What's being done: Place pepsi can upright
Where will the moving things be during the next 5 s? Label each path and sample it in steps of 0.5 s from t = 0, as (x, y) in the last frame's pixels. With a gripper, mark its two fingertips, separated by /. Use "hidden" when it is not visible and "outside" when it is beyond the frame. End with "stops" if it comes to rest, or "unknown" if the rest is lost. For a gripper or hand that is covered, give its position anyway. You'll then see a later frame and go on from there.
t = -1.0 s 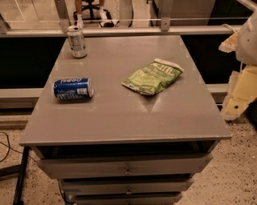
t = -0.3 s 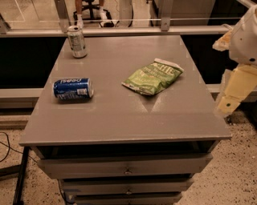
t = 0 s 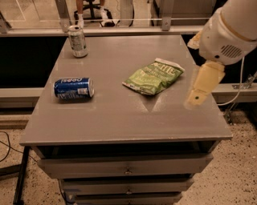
blue pepsi can: (73, 88) (73, 88) (73, 88) (73, 88) (73, 88) (73, 88) (73, 88) (73, 88) (73, 88) (74, 86) (75, 80)
robot gripper with yellow fingers: (188, 106)/(188, 45) (146, 98)/(152, 43) (123, 94)/(133, 42) (105, 90)/(116, 41) (86, 85)/(98, 40) (71, 91)/(82, 47) (64, 97)/(73, 54) (60, 102)/(69, 59) (61, 105)/(66, 66) (64, 99)/(66, 76) (65, 90)/(67, 70)

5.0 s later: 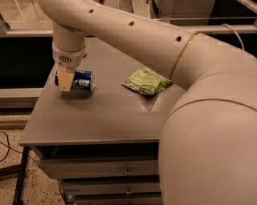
blue pepsi can: (75, 80) (71, 80) (64, 79) (72, 68) (76, 59) (76, 58) (75, 64) (74, 71) (73, 77) (74, 81) (75, 86)
robot gripper with yellow fingers: (65, 90)/(67, 70) (58, 87)/(62, 68) (49, 84)/(55, 66) (58, 70)/(64, 53) (62, 61)/(69, 45) (62, 59)/(70, 43) (61, 66)/(69, 50) (60, 73)/(68, 56) (59, 79)/(66, 62) (60, 84)/(68, 68) (61, 90)/(69, 73)

